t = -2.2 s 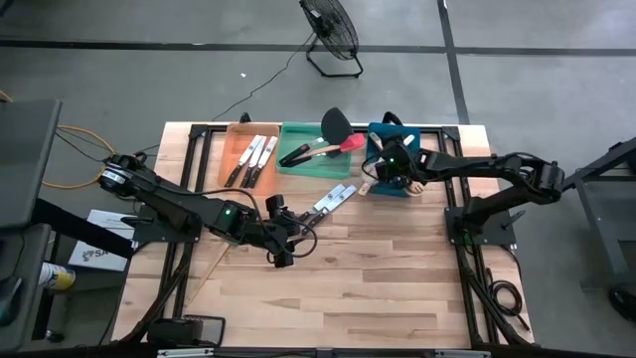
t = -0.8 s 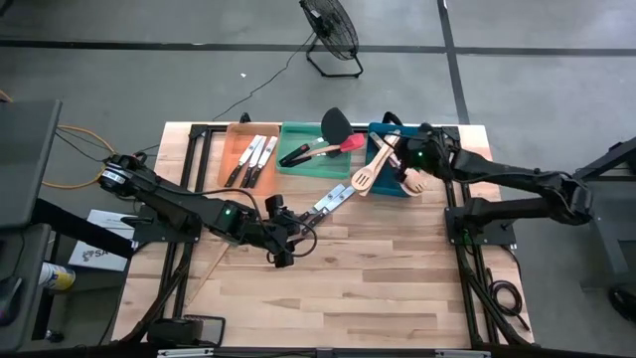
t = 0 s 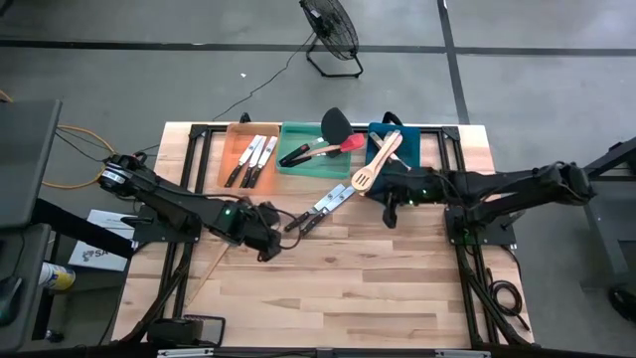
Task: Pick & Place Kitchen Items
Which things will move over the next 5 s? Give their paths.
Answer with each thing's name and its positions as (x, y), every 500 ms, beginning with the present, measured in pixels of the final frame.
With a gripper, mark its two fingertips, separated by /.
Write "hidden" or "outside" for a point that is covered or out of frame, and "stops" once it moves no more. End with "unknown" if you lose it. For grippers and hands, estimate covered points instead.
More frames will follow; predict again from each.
grey spatula with wooden handle: (218, 260) (218, 260) (218, 260) (218, 260) (218, 260) (219, 259) (220, 259) (234, 254) (251, 248) (268, 242) (289, 213)
robot's left gripper: (268, 218)/(275, 232) (239, 227)/(249, 238) (227, 236)/(237, 247) (221, 243)/(232, 252) (217, 244)/(227, 252) (222, 246)/(227, 251) (223, 248)/(226, 250) (229, 246)/(231, 248) (249, 243)/(251, 246) (276, 231)/(277, 234) (299, 202)/(300, 205)
robot's right gripper: (365, 193)/(365, 193) (363, 218)/(363, 216) (363, 232)/(363, 219) stops

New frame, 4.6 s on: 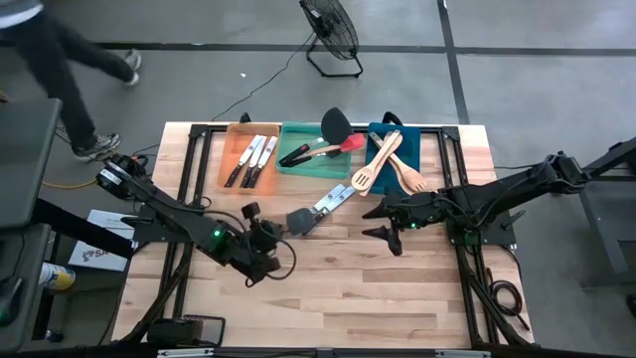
grey spatula with wooden handle: (271, 241) (293, 206) (306, 179) (306, 163) (305, 146) (309, 146) (313, 145) (317, 144) (319, 146) stops
robot's left gripper: (282, 226)/(283, 230) (305, 196)/(306, 199) (316, 157)/(318, 160) (313, 129)/(315, 132) (313, 129)/(314, 132) (325, 128)/(327, 132) (324, 131)/(326, 134) (321, 133)/(323, 135) (324, 139)/(326, 142) (325, 140)/(326, 143) (322, 144)/(324, 148)
robot's right gripper: (362, 232)/(362, 219) (361, 230)/(361, 217) (360, 226)/(361, 213) (359, 218)/(361, 205) (357, 208)/(361, 196) stops

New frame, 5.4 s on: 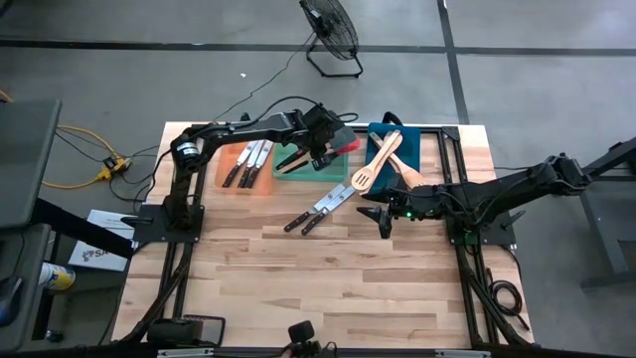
robot's left gripper: (322, 145)/(324, 149) (319, 143)/(323, 153) (310, 139)/(315, 150) (301, 167)/(305, 177) (296, 190)/(301, 200) (297, 193)/(303, 203) (293, 198)/(298, 207) (299, 201)/(304, 211) stops
robot's right gripper: (357, 208)/(361, 197) (357, 208)/(361, 197) (357, 208)/(361, 197) (358, 210)/(363, 198) (359, 210)/(363, 199) (359, 209)/(363, 199) (359, 209)/(363, 199) (360, 211)/(364, 200) (362, 228)/(362, 215) (385, 222)/(383, 210) (395, 226)/(392, 214)

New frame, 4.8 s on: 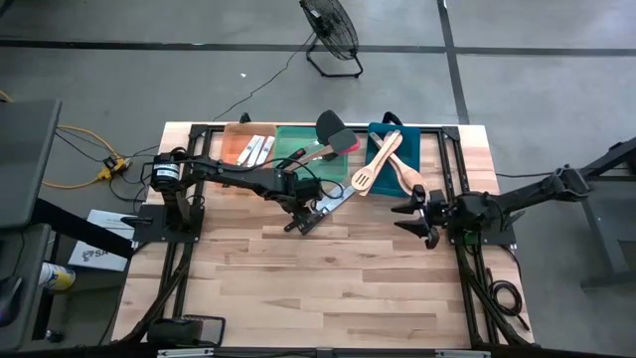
black-handled knife: (314, 208) (314, 208) (314, 208) (314, 208) (314, 208) (314, 208) (313, 207) (312, 207) (310, 207) (300, 205) (287, 190)
robot's left gripper: (300, 204)/(305, 213) (300, 206)/(305, 215) (300, 207)/(305, 216) (300, 207)/(305, 216) (300, 207)/(305, 216) (300, 206)/(306, 215) (302, 209)/(307, 217) (299, 212)/(303, 220) (295, 214)/(297, 218) (290, 213)/(292, 217) (285, 206)/(287, 211)
robot's right gripper: (393, 222)/(390, 210) (400, 227)/(396, 215) (401, 224)/(398, 210) (401, 222)/(398, 209) (398, 209)/(398, 196) stops

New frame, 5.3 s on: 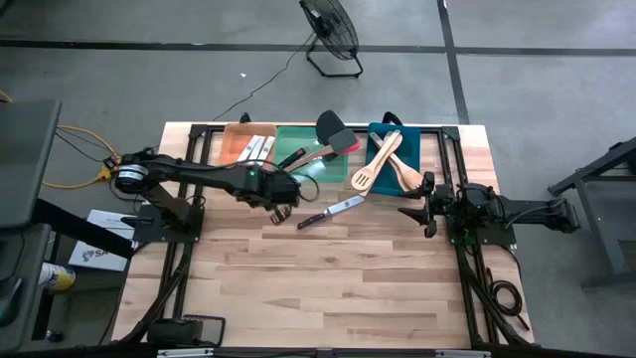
black-handled knife: (279, 181) (266, 155) (253, 151) (250, 156) (249, 159) stops
robot's left gripper: (273, 191)/(276, 195) (252, 167)/(255, 170) (242, 165)/(246, 167) (239, 166)/(243, 169) (240, 168)/(244, 171) (240, 167)/(247, 171) (240, 162)/(249, 168) (264, 168)/(272, 174) (282, 180)/(289, 187) (300, 191)/(305, 199) (310, 199)/(315, 207)

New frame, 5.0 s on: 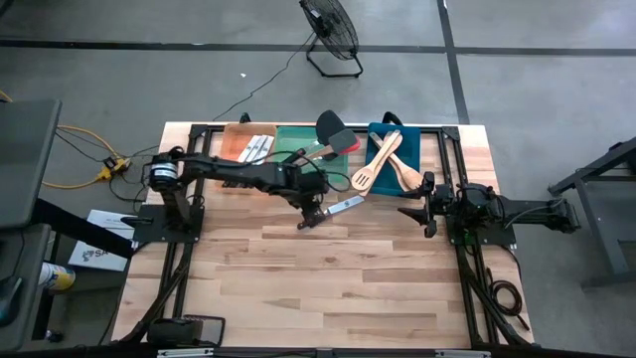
black-handled knife: (331, 212) (331, 212) (331, 212) (331, 212) (331, 212) (328, 211) (318, 215) (303, 213) (286, 191) (270, 169) (258, 155)
robot's left gripper: (310, 199)/(315, 207) (315, 207)/(319, 216) (316, 207)/(321, 221) (318, 210)/(323, 224) (314, 211)/(319, 223) (313, 216)/(314, 220) (302, 220)/(303, 224) (294, 217)/(295, 221) (272, 199)/(274, 203) (259, 172)/(263, 175) (251, 164)/(255, 167)

